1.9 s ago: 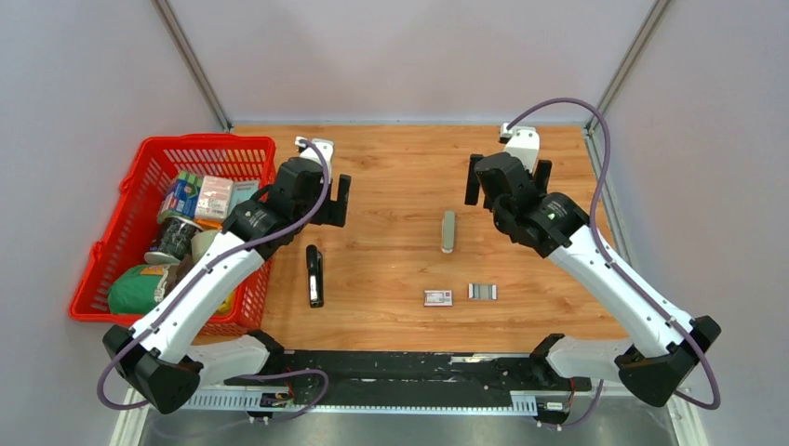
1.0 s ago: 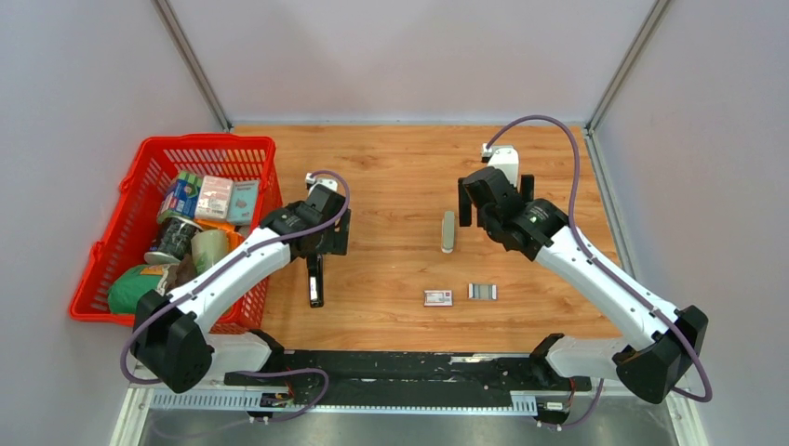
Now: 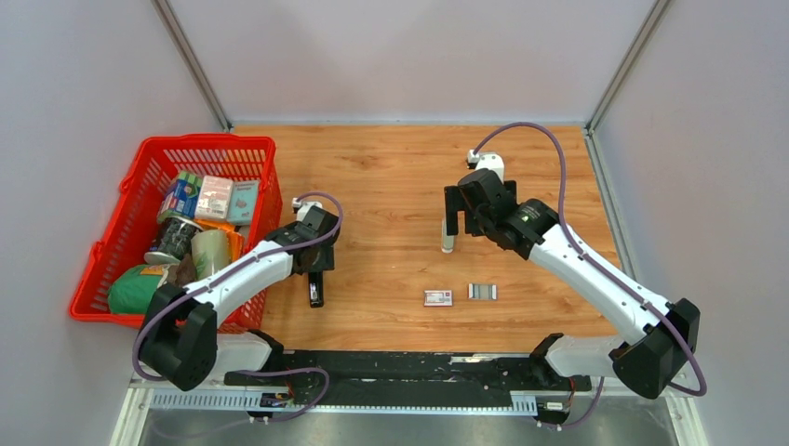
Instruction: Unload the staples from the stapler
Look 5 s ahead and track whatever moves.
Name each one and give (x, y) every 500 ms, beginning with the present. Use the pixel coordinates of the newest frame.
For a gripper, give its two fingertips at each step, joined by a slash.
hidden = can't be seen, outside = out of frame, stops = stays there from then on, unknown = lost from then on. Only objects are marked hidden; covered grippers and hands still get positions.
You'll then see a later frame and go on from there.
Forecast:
black stapler: (314, 276) (314, 276) (317, 274) (338, 279) (358, 283) (361, 283) (361, 283) (361, 283) (364, 281) (387, 277) (396, 293)
robot's left gripper: (298, 265)/(323, 263) (306, 260)/(321, 259) (309, 257)/(319, 257) (332, 260)/(341, 260) (358, 264)/(366, 266) (357, 260)/(373, 265) (354, 260)/(371, 266) (356, 264)/(368, 268) (362, 263)/(372, 267) (385, 260)/(393, 266) (396, 278)/(399, 286)
robot's right gripper: (454, 220)/(494, 216) (453, 221)/(492, 217) (452, 222)/(492, 218) (451, 222)/(490, 218) (451, 226)/(490, 221) (450, 227)/(489, 223) (451, 229)/(490, 224) (450, 230)/(489, 225) (450, 230)/(489, 225) (436, 240)/(467, 229) (416, 269)/(432, 246)

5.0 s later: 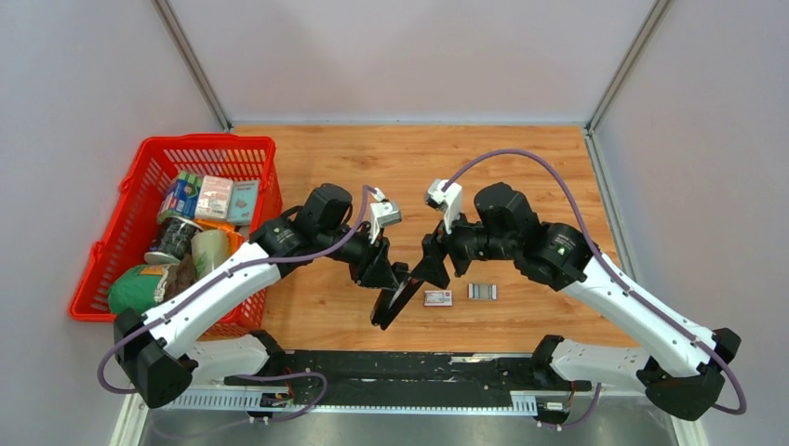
black stapler: (397, 294) (394, 304) (393, 309) (393, 310) (391, 310) (386, 306) (381, 304) (377, 305) (373, 305) (369, 304) (366, 303)
robot's left gripper: (396, 279)/(399, 287) (392, 292)/(392, 301) (392, 294)/(392, 303) (392, 297)/(391, 307) (395, 295)/(394, 305) (397, 283)/(397, 294) (396, 279)/(397, 289) (392, 280)/(394, 290) (388, 280)/(391, 290) stops
robot's right gripper: (413, 272)/(428, 248) (410, 293)/(418, 266) (406, 302)/(410, 278) (402, 299)/(403, 284) (404, 297)/(404, 296) (405, 293)/(405, 290) (402, 293)/(402, 290) (397, 295)/(397, 293) (394, 297)/(394, 294) stops

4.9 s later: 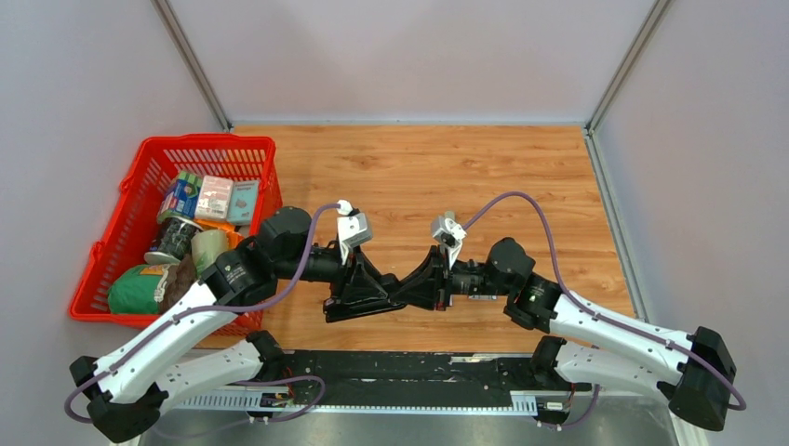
black stapler: (366, 303) (366, 301) (372, 280) (381, 246) (371, 238) (357, 239) (353, 236) (349, 239) stops
robot's left gripper: (383, 277)/(386, 287) (382, 281)/(385, 291) (382, 213)/(388, 225) (377, 197)/(384, 209) (365, 191)/(374, 201) (349, 193)/(359, 201) (340, 192)/(352, 198) (341, 190)/(353, 195) (346, 191)/(358, 195) (356, 189)/(367, 193) (355, 187)/(367, 191)
robot's right gripper: (389, 299)/(389, 296) (387, 305)/(387, 302) (401, 365)/(401, 364) (408, 361)/(408, 361) (410, 324)/(410, 324) (414, 262)/(414, 262) (382, 241)/(382, 241) (357, 243)/(357, 243) (348, 260)/(348, 260) stops

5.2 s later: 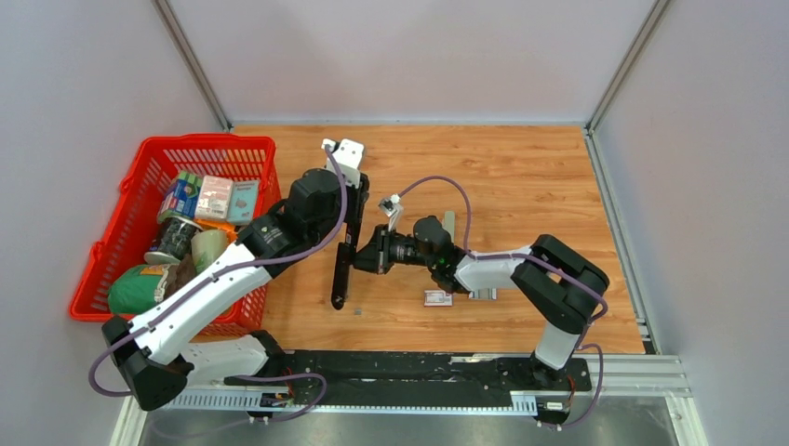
black stapler: (348, 244) (352, 229) (355, 217) (355, 214) (362, 210) (364, 206) (373, 218) (385, 230) (396, 242) (403, 254) (408, 267)
robot's left gripper: (354, 188)/(366, 192) (340, 183)/(352, 188) (338, 177)/(350, 182) (336, 171)/(349, 175) (334, 177)/(346, 181) (338, 185)/(350, 189) (349, 196)/(360, 200) (365, 203)/(375, 208) (386, 217)/(394, 225) (393, 231)/(398, 240) (401, 244)/(403, 255)
robot's right gripper: (345, 261)/(345, 261) (370, 244)/(370, 244) (385, 270)/(385, 270) (376, 274)/(376, 274) (383, 236)/(383, 236) (394, 195)/(394, 195) (387, 183)/(387, 183) (405, 192)/(405, 192) (421, 208)/(421, 208) (437, 237)/(437, 237) (435, 259)/(435, 259)

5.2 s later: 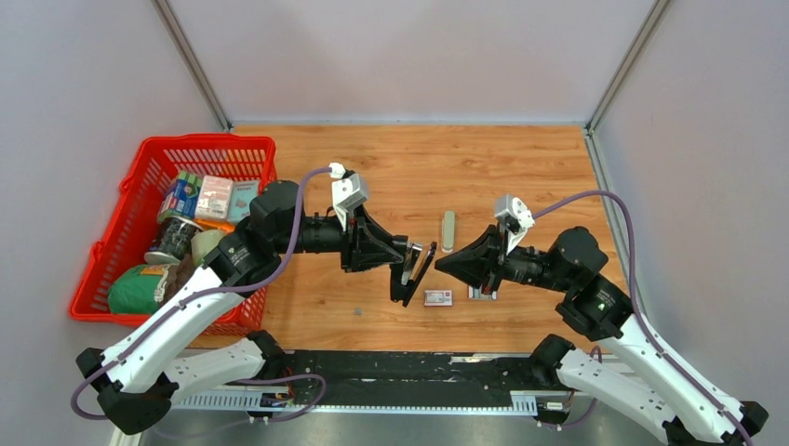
black stapler: (409, 272) (411, 272) (410, 272) (409, 272) (408, 272) (414, 272) (439, 270) (442, 270) (439, 270) (420, 268) (397, 260)
robot's left gripper: (400, 245)/(403, 256) (401, 245)/(403, 255) (400, 245)/(402, 256) (401, 246)/(403, 257) (402, 247)/(404, 259) (412, 251)/(413, 262) (415, 263)/(415, 274) (412, 260)/(413, 272) (408, 258)/(410, 268) (394, 252)/(396, 258) (385, 237)/(385, 237)
robot's right gripper: (435, 263)/(435, 263) (433, 270)/(435, 257) (435, 283)/(441, 250) (425, 276)/(429, 243) (423, 264)/(424, 250) (410, 257)/(410, 244) (399, 259)/(397, 245) (403, 259)/(403, 244) (398, 254)/(400, 240) (390, 245)/(394, 232) (382, 229)/(382, 229)

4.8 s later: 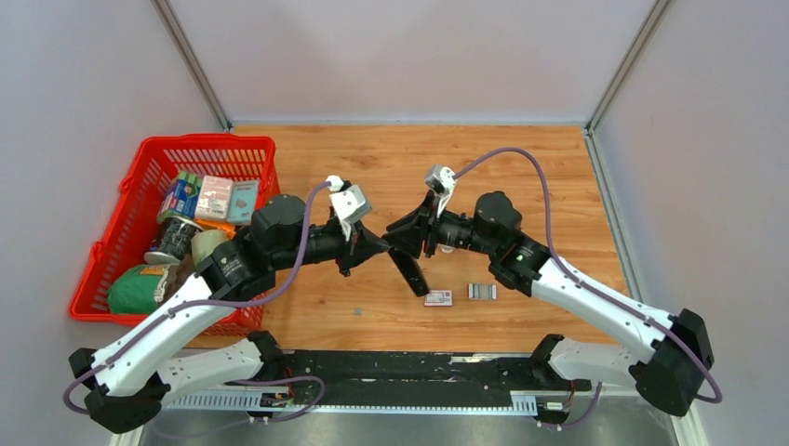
black stapler: (406, 267) (386, 250) (386, 250) (386, 250) (386, 250) (385, 250) (383, 249) (380, 243) (378, 237) (380, 235) (388, 239)
robot's left gripper: (389, 246)/(389, 246) (382, 233)/(382, 233) (373, 222)/(377, 225) (374, 227)/(382, 230) (371, 233)/(385, 236) (372, 242)/(385, 243) (378, 240)/(378, 240) (374, 240)/(374, 240) (368, 235)/(368, 235) (372, 222)/(372, 222) (381, 229)/(381, 229)
robot's right gripper: (383, 235)/(387, 227) (381, 229)/(381, 229) (386, 228)/(405, 222) (423, 220)/(447, 219) (428, 232)/(453, 231) (425, 236)/(450, 234) (422, 239)/(447, 238) (411, 242)/(436, 240) (403, 240)/(427, 239) (396, 237)/(420, 232) (395, 230)/(418, 225)

